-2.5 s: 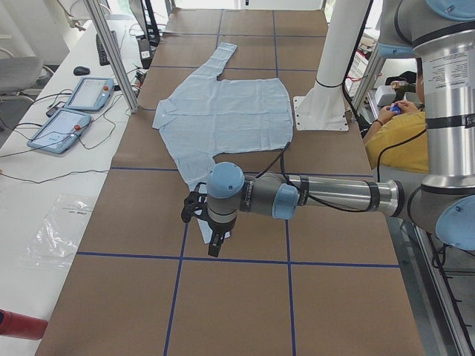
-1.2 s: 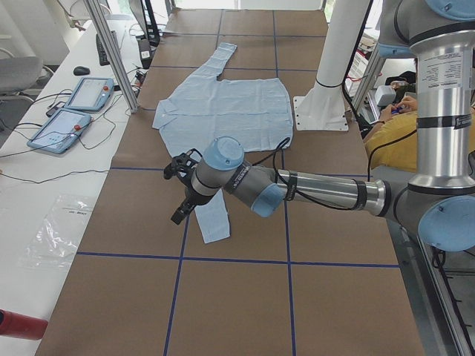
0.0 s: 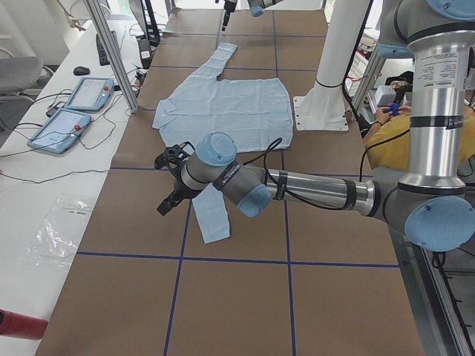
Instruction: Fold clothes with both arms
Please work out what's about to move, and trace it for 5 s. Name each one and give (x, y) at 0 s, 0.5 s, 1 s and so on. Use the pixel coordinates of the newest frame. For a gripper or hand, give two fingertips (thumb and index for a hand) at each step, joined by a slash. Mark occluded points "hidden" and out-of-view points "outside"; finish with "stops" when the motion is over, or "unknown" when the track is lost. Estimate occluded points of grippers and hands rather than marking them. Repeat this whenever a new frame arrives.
robot's left gripper: (164, 211)/(184, 194) (163, 211)/(183, 194) (163, 211)/(184, 194) (164, 212)/(184, 195) (168, 213)/(188, 195) (169, 213)/(189, 195) (169, 213)/(189, 196) (170, 214)/(189, 196) (171, 216)/(190, 198) stops
robot's right gripper: (223, 31)/(224, 26) (225, 41)/(226, 37) (225, 45)/(227, 40) (226, 46)/(227, 42) (226, 44)/(226, 44) (221, 40)/(221, 40) (209, 37)/(209, 37) (203, 59)/(203, 59) (195, 88)/(195, 88) (198, 107)/(198, 107) (205, 115)/(205, 114)

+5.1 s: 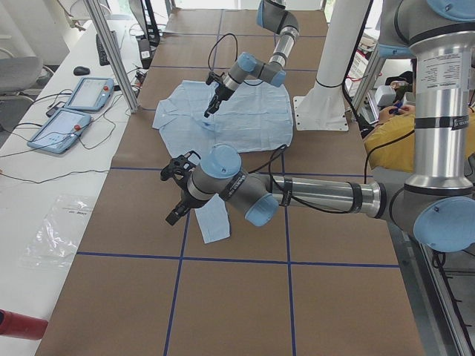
robot's left gripper: (172, 220)/(191, 201) (172, 222)/(191, 204) (176, 221)/(193, 201) (201, 232)/(212, 210) (211, 238)/(217, 217) (219, 235)/(221, 220) (224, 234)/(226, 219) (226, 236)/(228, 221) (226, 236)/(228, 224) (226, 231)/(226, 231) (224, 214)/(224, 214)
robot's right gripper: (205, 116)/(205, 114) (201, 113)/(202, 105) (185, 79)/(188, 71) (191, 41)/(190, 34) (203, 26)/(201, 19) (207, 24)/(206, 17) stops

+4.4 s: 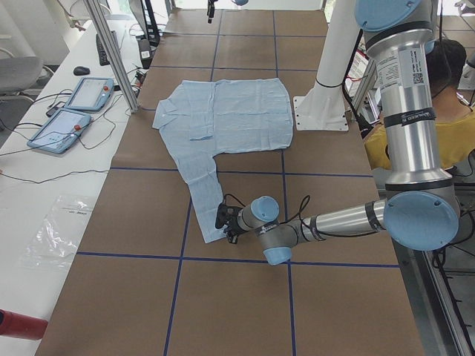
light blue shirt: (220, 131) (221, 128) (221, 125) (222, 122) (223, 118) stops
robot's left gripper: (226, 232)/(226, 230) (225, 220)/(225, 220) (208, 169)/(208, 169) (189, 117)/(189, 117) (198, 86)/(198, 86) (211, 88)/(211, 88) (216, 90)/(218, 84) (221, 97)/(226, 84) (231, 105)/(237, 92) (254, 128)/(257, 114) (277, 144)/(278, 130)
robot's right gripper: (210, 24)/(209, 17) (210, 24)/(209, 17) (210, 24)/(209, 17) (210, 24)/(209, 17) (212, 23)/(211, 16) (212, 23)/(211, 17) (212, 23)/(211, 17) (213, 28)/(214, 22) (231, 51)/(233, 44) (259, 66)/(261, 59) (263, 68)/(264, 61)

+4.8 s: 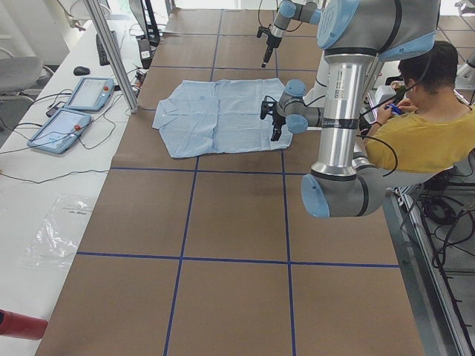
robot's left gripper: (271, 140)/(273, 125) (284, 150)/(285, 136) (287, 148)/(287, 140) (285, 145)/(285, 145) (284, 145)/(284, 145) (282, 142)/(282, 142) (279, 141)/(279, 141) (279, 141)/(279, 141) (279, 141)/(279, 141) (279, 141)/(279, 141) (283, 128)/(283, 128)
robot's right gripper: (262, 68)/(264, 61) (263, 68)/(264, 61) (263, 68)/(265, 61) (263, 68)/(264, 61) (263, 68)/(264, 61) (265, 71)/(268, 64) (269, 77)/(270, 73) (271, 81)/(273, 77) (275, 82)/(276, 79) (276, 81)/(276, 81) (280, 69)/(280, 69)

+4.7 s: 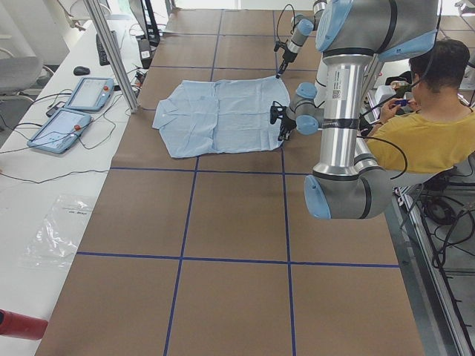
light blue shirt: (223, 117) (229, 113) (235, 109) (234, 108) (226, 110) (220, 111) (219, 114) stops
hand on the left: (396, 103)/(395, 99) (396, 104)/(394, 100) (395, 104)/(393, 101) (396, 106)/(395, 102) (398, 108)/(399, 105) stops
robot's left gripper: (279, 139)/(279, 139) (289, 117)/(289, 117) (302, 96)/(302, 96) (270, 100)/(270, 100) (228, 97)/(228, 97) (200, 113)/(200, 113) (189, 140)/(189, 140) (192, 142)/(192, 142) (197, 140)/(199, 133) (218, 143)/(223, 128) (236, 148)/(239, 133)
robot's right gripper: (277, 78)/(277, 78) (284, 61)/(284, 60) (287, 44)/(287, 44) (267, 44)/(267, 44) (239, 39)/(239, 39) (216, 52)/(216, 52) (207, 69)/(207, 69) (207, 73)/(207, 73) (205, 72)/(209, 69) (207, 69)/(212, 62) (207, 69)/(212, 62)

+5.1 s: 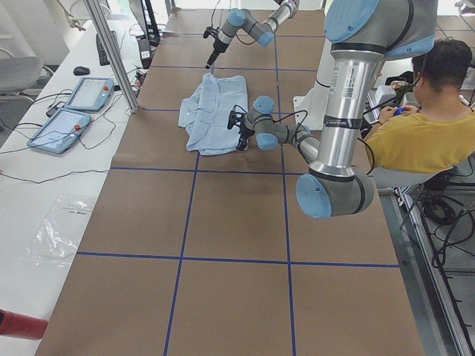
light blue shirt: (217, 116) (217, 116) (217, 117) (213, 124) (206, 137) (198, 146) (191, 149) (186, 151) stops
hand on the left: (396, 110)/(398, 108) (395, 110)/(395, 107) (394, 110)/(393, 107) (393, 109)/(391, 106) (394, 109)/(395, 107) (394, 110)/(395, 108) (392, 110)/(392, 108) (391, 110)/(389, 108) stops
robot's left gripper: (238, 148)/(240, 134) (242, 146)/(244, 137) (242, 141)/(242, 141) (228, 155)/(228, 154) (187, 169)/(188, 169) (144, 166)/(144, 166) (130, 162)/(137, 156) (128, 160)/(142, 149) stops
robot's right gripper: (207, 69)/(212, 62) (207, 69)/(212, 62) (207, 69)/(212, 62) (208, 70)/(213, 63) (209, 72)/(214, 65) (209, 74)/(214, 68) (204, 81)/(210, 75) (195, 100)/(205, 95) (199, 113)/(208, 108) (199, 119)/(207, 115) (200, 121)/(207, 117)

